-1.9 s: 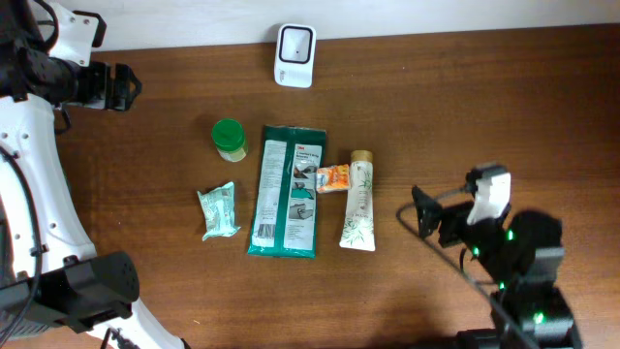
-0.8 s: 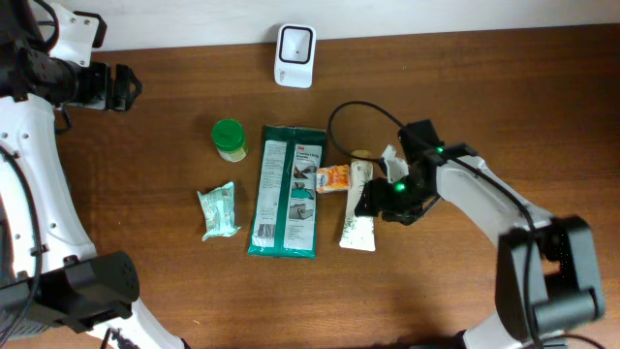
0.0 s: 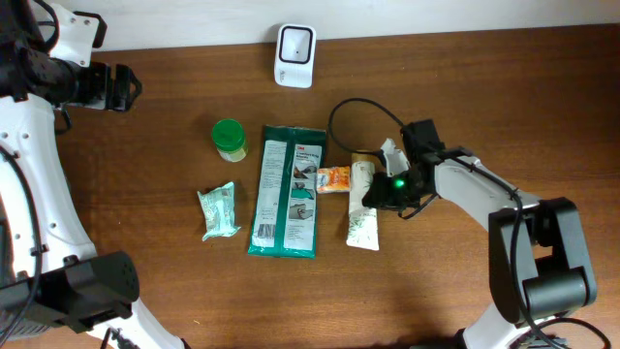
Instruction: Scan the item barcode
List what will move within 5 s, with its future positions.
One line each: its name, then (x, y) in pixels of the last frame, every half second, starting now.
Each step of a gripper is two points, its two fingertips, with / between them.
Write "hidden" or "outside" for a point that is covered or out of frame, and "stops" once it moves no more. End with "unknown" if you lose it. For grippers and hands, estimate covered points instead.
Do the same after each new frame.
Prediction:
white tube with gold cap: (362, 202) (368, 204) (385, 204) (400, 203) (400, 203) (401, 201) (374, 190) (328, 173) (312, 158) (314, 143) (315, 105)
robot's right gripper: (365, 203)/(369, 203) (360, 193)/(361, 193) (400, 203)/(413, 204) (405, 176)/(429, 179) (402, 210)/(432, 211) (395, 218)/(405, 220) (393, 219)/(394, 219) (346, 185)/(347, 185) (298, 183)/(298, 183) (306, 182)/(306, 182) (324, 73)/(324, 73)

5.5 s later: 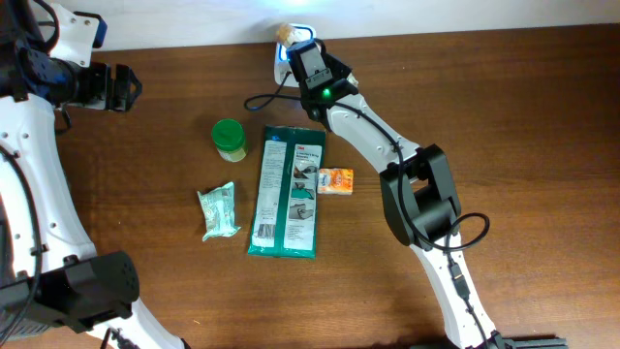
white tube with gold cap: (316, 60) (369, 73) (422, 85) (435, 122) (447, 160) (452, 174) stops
small orange packet: (335, 181) (335, 181) (335, 181) (335, 181) (335, 181) (336, 183) (339, 192) (351, 190) (356, 191) (361, 185) (366, 177)
robot's right gripper: (333, 66)/(333, 66) (331, 61)/(331, 60) (412, 102)/(413, 102) (433, 176)/(451, 184) (396, 151)/(413, 153) (332, 145)/(340, 146) (317, 172)/(317, 172) (352, 208)/(352, 208) (342, 207)/(342, 207) (345, 184)/(350, 182) (378, 176)/(395, 176)

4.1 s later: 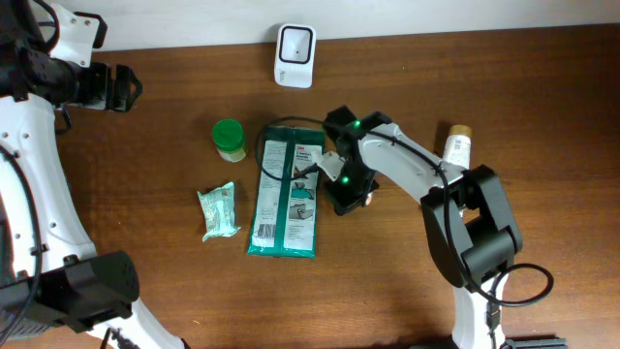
small orange packet: (356, 191) (362, 183) (367, 176) (368, 173) (347, 153) (336, 129) (333, 111) hidden (322, 35) (389, 134) (419, 188)
robot's right gripper: (338, 212)/(338, 212) (340, 179)/(348, 175) (378, 183)/(394, 183) (377, 182)/(379, 182) (350, 157)/(351, 157) (346, 149)/(346, 149) (346, 58)/(347, 58) (316, 47)/(316, 47) (312, 57)/(312, 57) (415, 158)/(415, 158) (401, 138)/(430, 140)

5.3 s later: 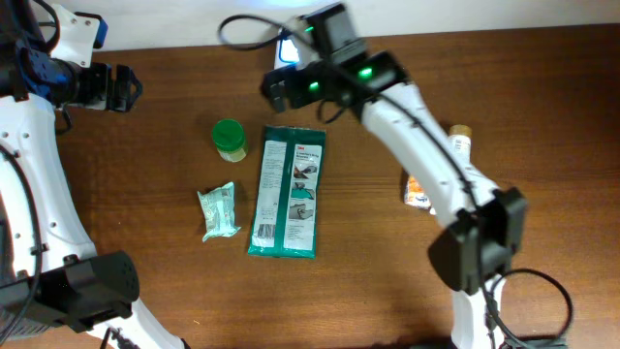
small jar with green lid: (230, 140) (230, 140) (230, 140) (284, 117) (336, 136) (355, 148) (355, 148) (355, 148) (360, 154) stops
robot's right gripper: (259, 92)/(300, 76) (206, 135)/(241, 116) (208, 145)/(237, 128) (249, 102)/(272, 90) (344, 136)/(364, 131) (337, 137)/(379, 126) (336, 115)/(377, 127) (336, 142)/(371, 152) (347, 156)/(369, 152) (350, 157)/(363, 142) (355, 168)/(365, 146)

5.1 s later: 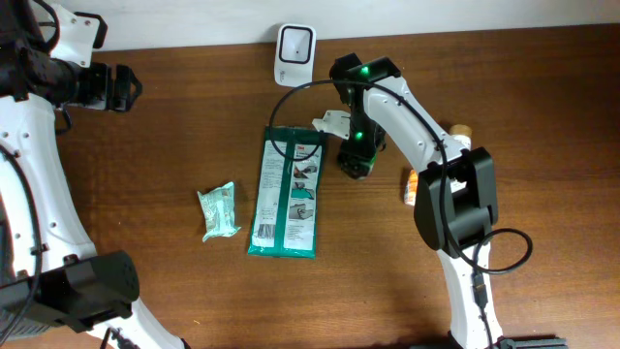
small jar with green lid: (356, 157) (360, 155) (363, 152) (366, 153) (365, 166) (364, 176) (364, 176) (364, 176) (362, 171) (359, 173) (356, 176)
robot's right gripper: (353, 176)/(368, 142) (334, 129)/(380, 128) (347, 152)/(377, 155) (344, 157)/(362, 136) (352, 136)/(390, 121) (359, 140)/(399, 135) (343, 170)/(384, 164) (348, 162)/(371, 154) (362, 168)/(359, 146) (354, 184)/(366, 149) (343, 164)/(380, 176)

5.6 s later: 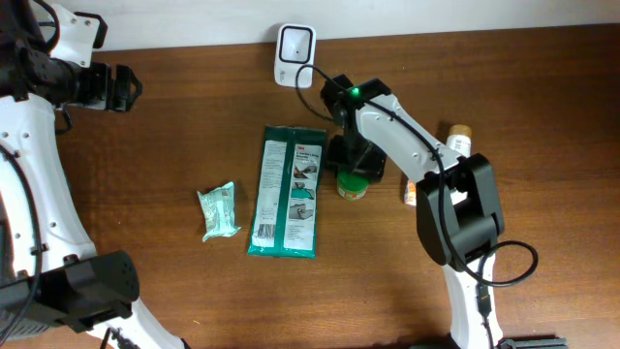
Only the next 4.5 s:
small jar with green lid: (353, 180) (346, 175) (339, 169) (341, 163) (350, 156) (358, 149) (360, 121) hidden hidden hidden
robot's right gripper: (336, 174)/(367, 181) (337, 182)/(372, 187) (348, 178)/(372, 180) (308, 148)/(323, 168) (304, 144)/(317, 166) (347, 156)/(369, 158) (338, 81)/(360, 80) (277, 0)/outside (278, 19)/(299, 11) (309, 90)/(330, 78)

